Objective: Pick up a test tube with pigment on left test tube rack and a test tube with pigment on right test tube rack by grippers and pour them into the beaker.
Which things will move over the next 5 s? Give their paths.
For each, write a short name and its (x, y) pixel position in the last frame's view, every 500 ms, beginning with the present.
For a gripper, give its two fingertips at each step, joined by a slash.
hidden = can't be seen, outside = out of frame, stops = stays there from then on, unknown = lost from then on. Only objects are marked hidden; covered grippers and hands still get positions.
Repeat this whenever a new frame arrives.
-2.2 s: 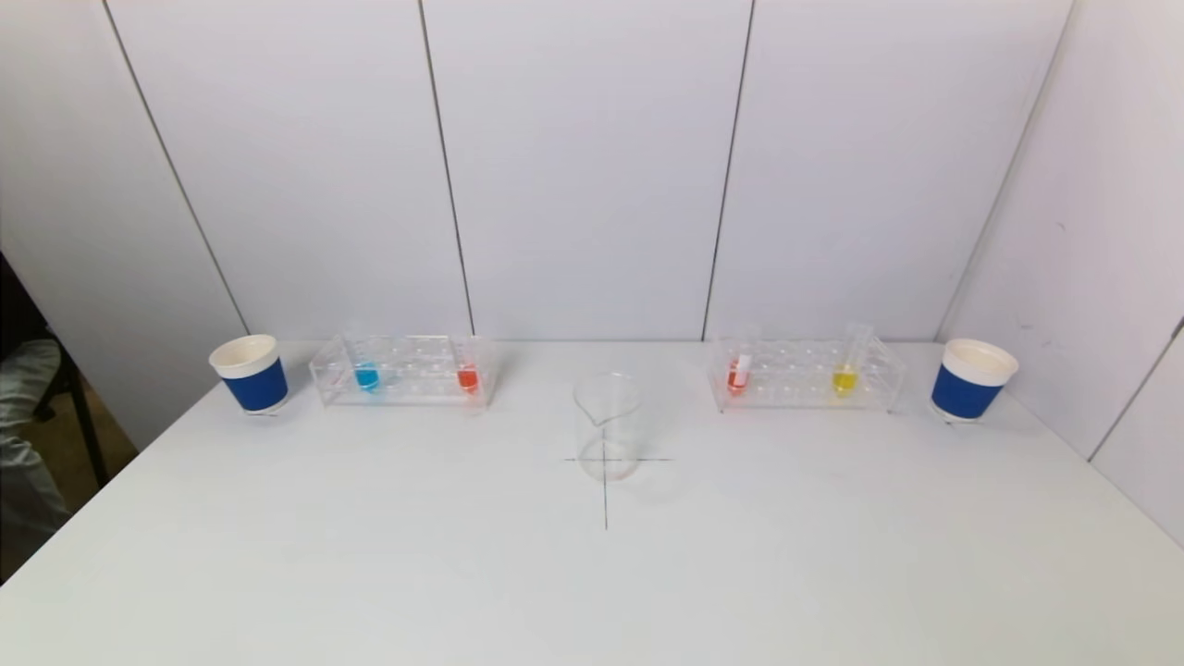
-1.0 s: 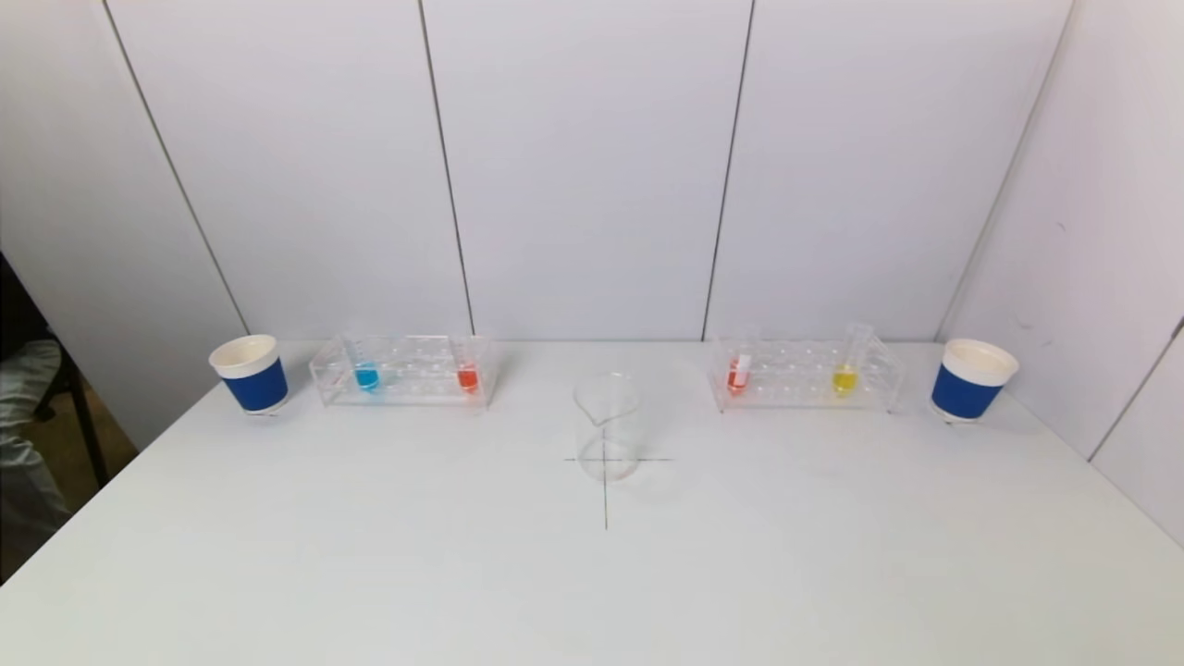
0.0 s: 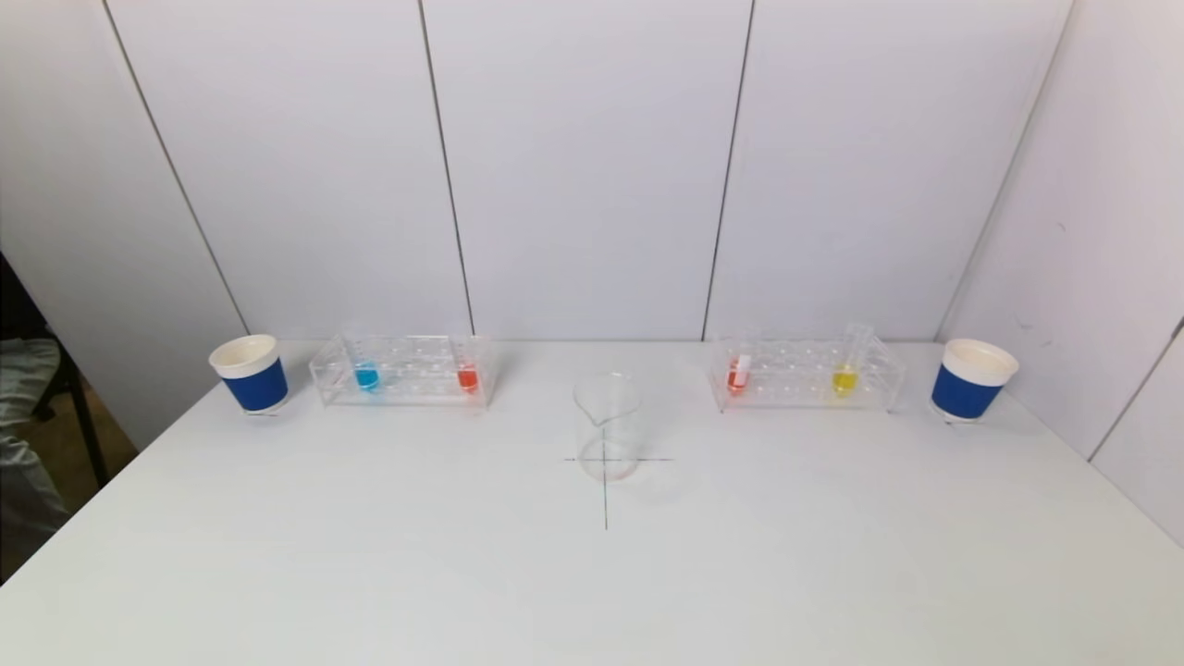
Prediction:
robot's right gripper: outside outside outside (1096, 265)/(1177, 238) (881, 261)/(961, 244) (801, 298)/(872, 282) (766, 326)/(834, 313) (742, 341)/(809, 329) (725, 342)/(794, 333) (719, 339)/(787, 331) (715, 328)/(783, 322)

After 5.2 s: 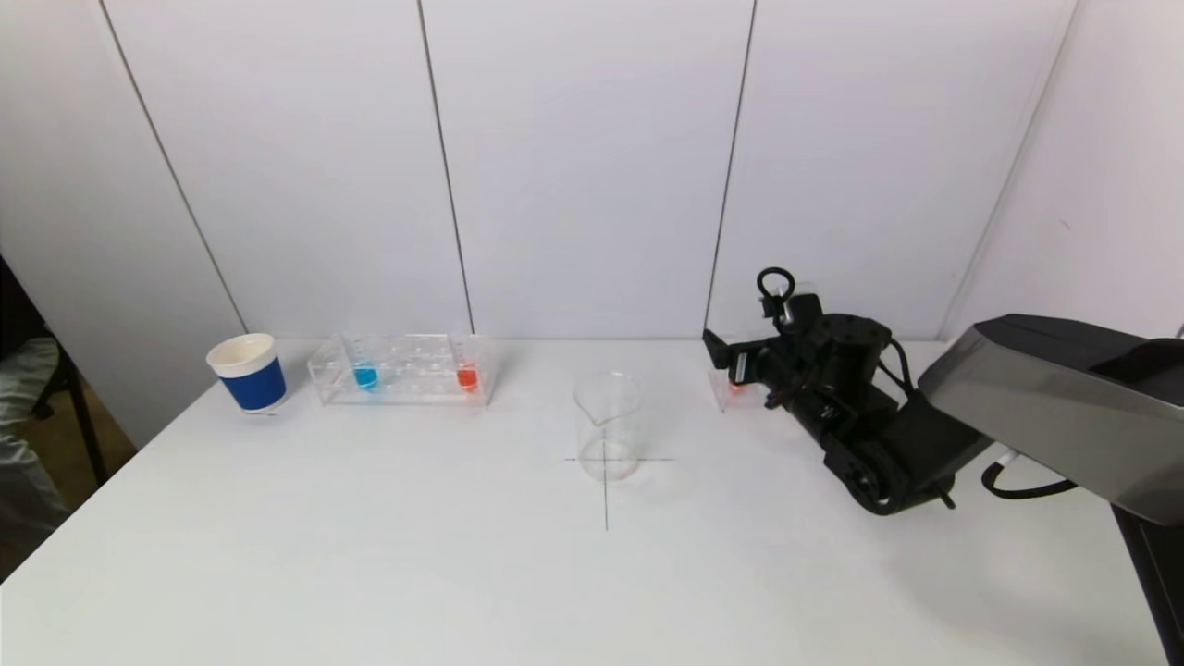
robot's right gripper: (714, 325)/(782, 319) (714, 323)/(781, 318) (714, 330)/(782, 325) (713, 334)/(781, 329) (712, 330)/(780, 325) (711, 326)/(778, 321) (710, 327)/(777, 322) (713, 329)/(774, 325) (734, 328)/(752, 327) stops

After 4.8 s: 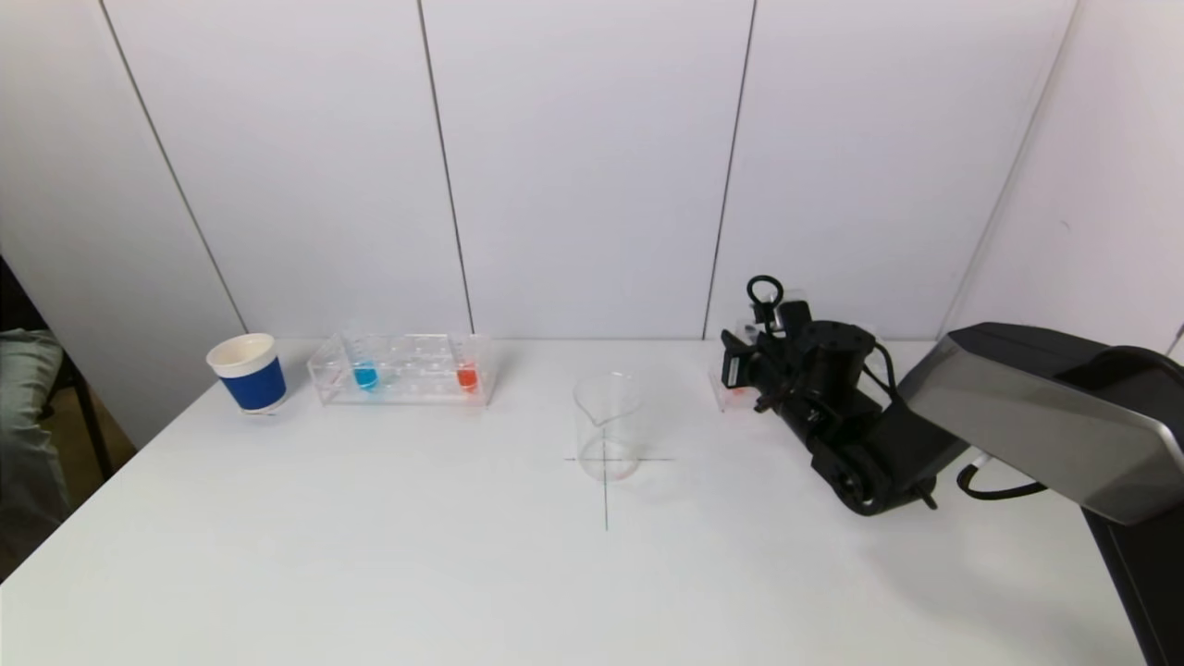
test tube with red pigment: (742, 361) (747, 350) (757, 330) (762, 310) (768, 281) (759, 266) (741, 262) (713, 272) (682, 287) (660, 298) (646, 308)
robot's right gripper: (734, 327)/(752, 326) (738, 319)/(757, 318) (749, 298)/(768, 297) (753, 279)/(774, 278) (758, 246)/(780, 242) (750, 229)/(772, 221) (719, 232)/(739, 218) (690, 256)/(707, 237) (653, 279)/(668, 258) (635, 290)/(648, 268) (627, 301)/(639, 279)

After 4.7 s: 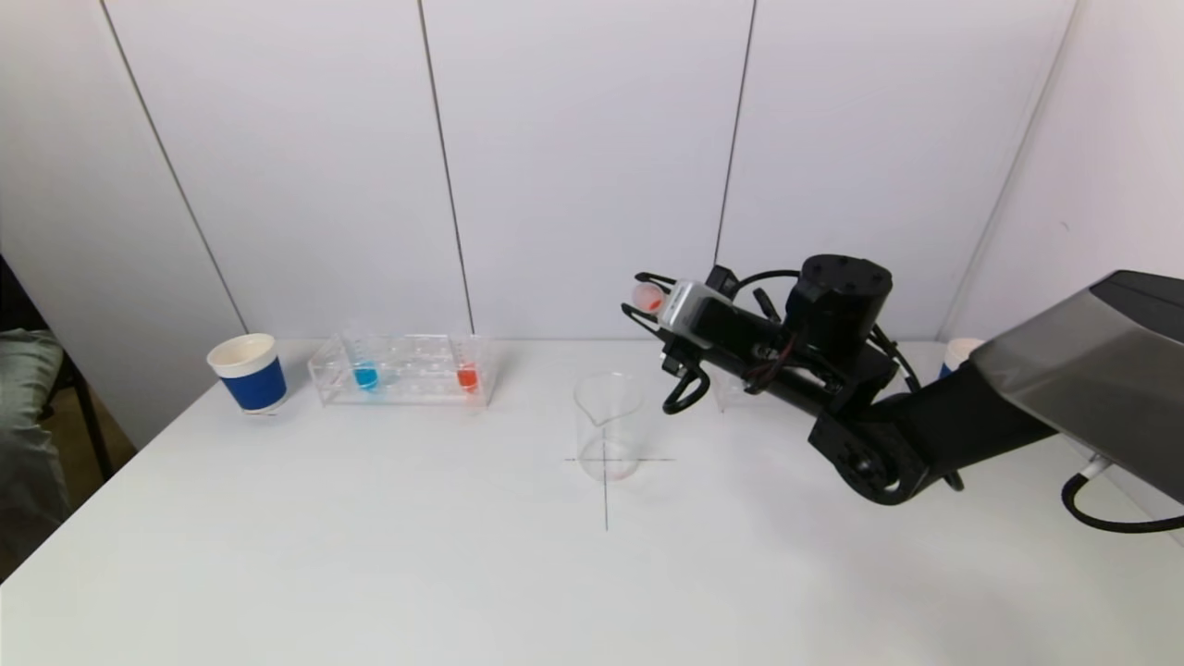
test tube with red pigment: (653, 302) (640, 314) (631, 326) (635, 331) (638, 337) (646, 339) stops
robot's right gripper: (631, 294)/(644, 272) (620, 308)/(632, 286) (612, 318)/(623, 296) (613, 325)/(623, 303) (617, 332)/(625, 310) (622, 334)/(629, 312) stops

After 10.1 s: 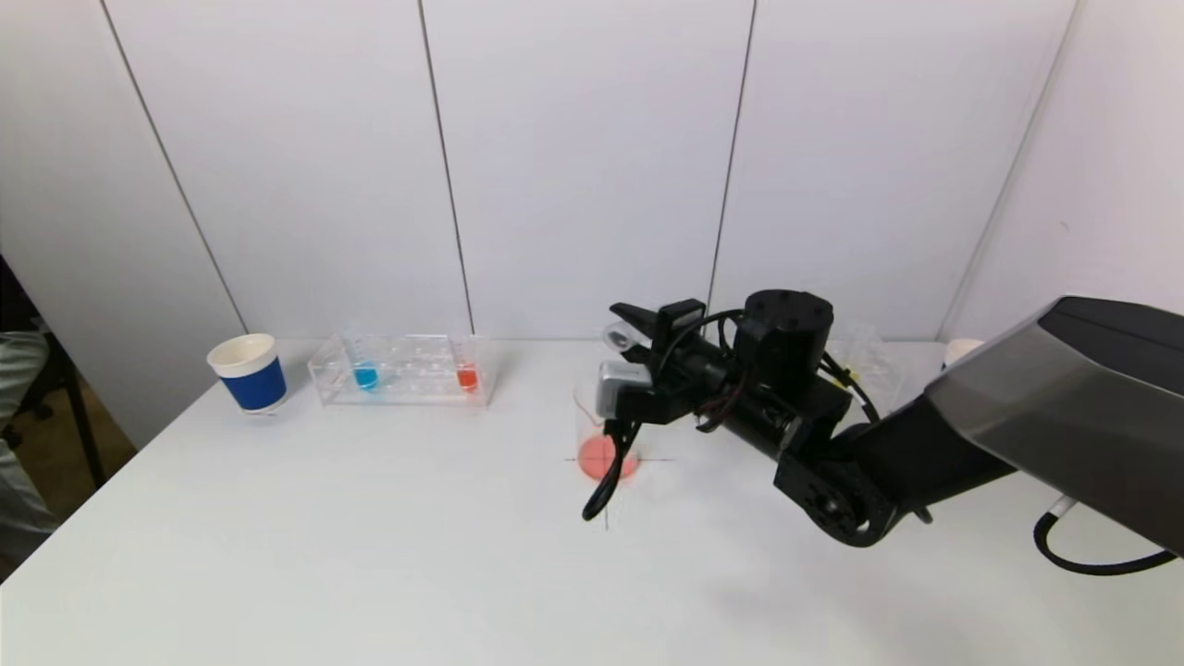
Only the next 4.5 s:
test tube with red pigment: (636, 331) (641, 302) (655, 283) (692, 246) (753, 226) (819, 212) (900, 212) (1005, 216) (1058, 234) (1047, 270)
robot's right gripper: (616, 323)/(621, 301) (625, 290)/(639, 269) (639, 261)/(659, 243) (670, 229)/(694, 216) (747, 193)/(772, 185) (811, 181)/(837, 177) (897, 171)/(923, 170) (1006, 177)/(1033, 178) (1053, 198)/(1079, 200) (1035, 238)/(1060, 240)

